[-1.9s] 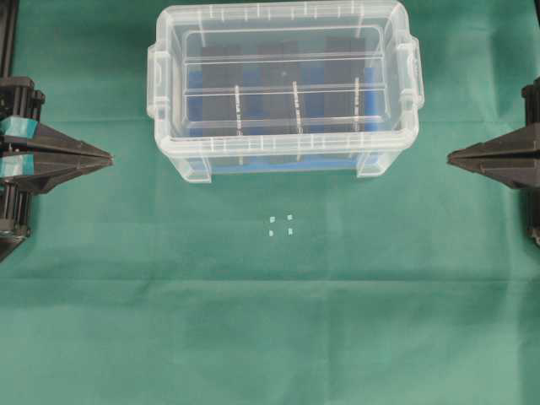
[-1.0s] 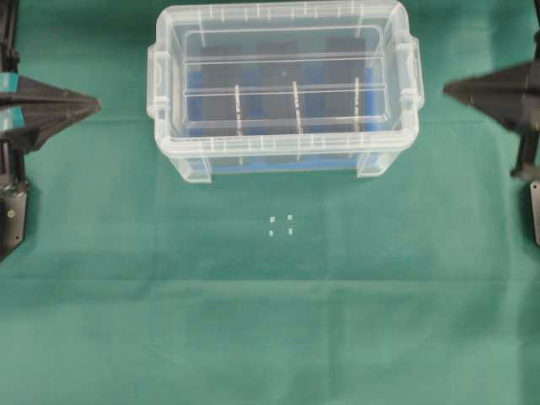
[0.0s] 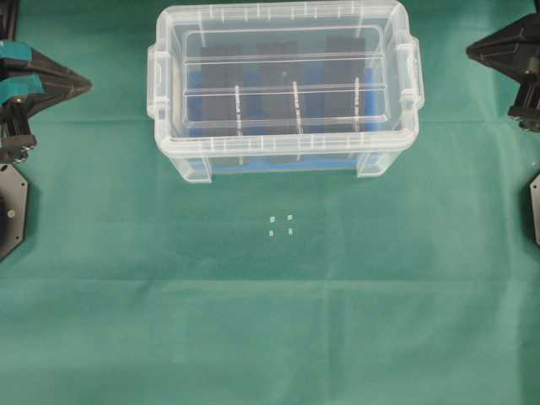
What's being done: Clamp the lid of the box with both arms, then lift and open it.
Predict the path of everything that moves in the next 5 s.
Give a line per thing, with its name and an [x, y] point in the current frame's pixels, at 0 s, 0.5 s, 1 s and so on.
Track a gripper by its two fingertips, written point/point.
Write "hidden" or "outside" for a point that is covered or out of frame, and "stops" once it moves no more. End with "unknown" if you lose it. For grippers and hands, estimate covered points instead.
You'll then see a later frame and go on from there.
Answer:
robot's left gripper: [86, 70]/[87, 71] [80, 83]/[80, 84] [94, 91]/[94, 92] [107, 106]/[108, 107] [105, 105]/[105, 106] [100, 105]/[100, 106] [119, 95]/[119, 96] [154, 81]/[154, 82] stops
robot's right gripper: [478, 43]/[480, 41] [503, 56]/[504, 54] [496, 60]/[497, 58] [477, 86]/[478, 84] [470, 89]/[471, 87] [470, 87]/[470, 85] [462, 85]/[462, 82] [419, 76]/[420, 73] [415, 78]/[416, 76] stops

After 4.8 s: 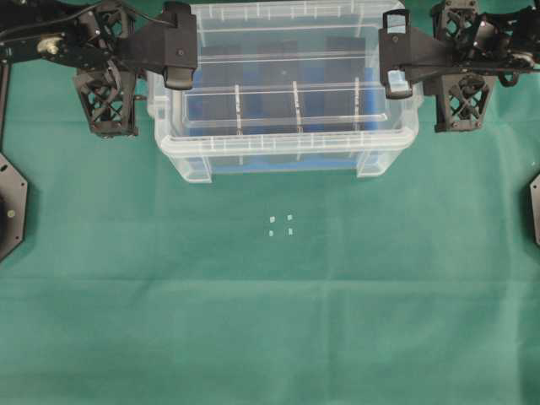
clear plastic lid: [284, 74] [284, 64] [283, 57] [283, 61] [284, 91] [285, 142] [282, 188] [278, 231] [275, 267] [276, 270] [278, 274]
robot's left gripper: [160, 81]/[160, 82] [151, 78]/[151, 79] [145, 66]/[145, 66] [143, 74]/[143, 75] [148, 104]/[148, 105] [149, 150]/[149, 151] [145, 207]/[145, 207] [141, 238]/[140, 239] [135, 267]/[135, 268] [141, 272]/[141, 272] [154, 276]/[153, 277]
robot's right gripper: [412, 76]/[413, 73] [416, 60]/[417, 58] [425, 53]/[426, 50] [425, 58]/[425, 56] [426, 85]/[426, 83] [422, 135]/[423, 132] [422, 192]/[422, 189] [422, 236]/[422, 233] [416, 258]/[416, 256] [412, 260]/[412, 257] [407, 266]/[407, 264]

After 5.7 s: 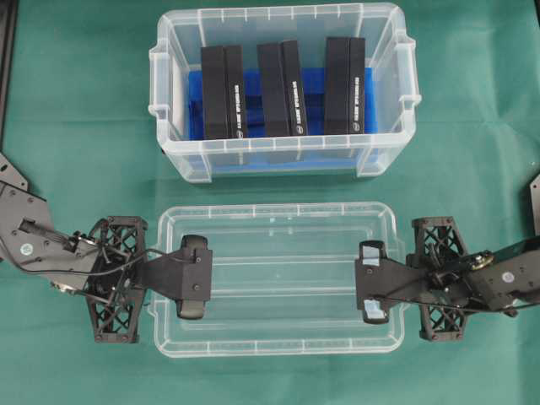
robot's left gripper: [160, 279]/[160, 280] [142, 285]/[142, 286] [116, 285]/[116, 286] [129, 303]/[129, 304] [139, 329]/[138, 330] [169, 287]/[169, 288] [180, 175]/[179, 176] [158, 76]/[158, 77] [162, 60]/[162, 61] [155, 81]/[155, 82] [151, 113]/[151, 114]
robot's right gripper: [399, 274]/[399, 271] [420, 263]/[421, 260] [445, 254]/[446, 252] [429, 269]/[429, 267] [417, 292]/[417, 290] [398, 247]/[398, 244] [416, 86]/[417, 82] [414, 1]/outside [413, 3]/[414, 0] [401, 29]/[402, 26] [390, 96]/[390, 93]

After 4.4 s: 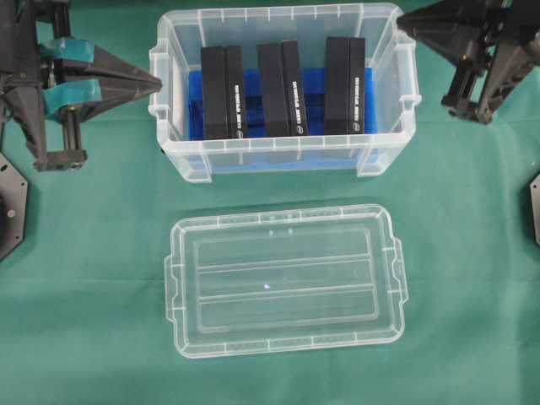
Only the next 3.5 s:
robot's left gripper: [157, 73]/[157, 74] [151, 111]/[151, 112] [153, 120]/[153, 121] [148, 133]/[148, 134] stops
robot's right gripper: [406, 16]/[407, 13] [389, 95]/[389, 92] [392, 106]/[392, 103] [401, 114]/[401, 111] stops

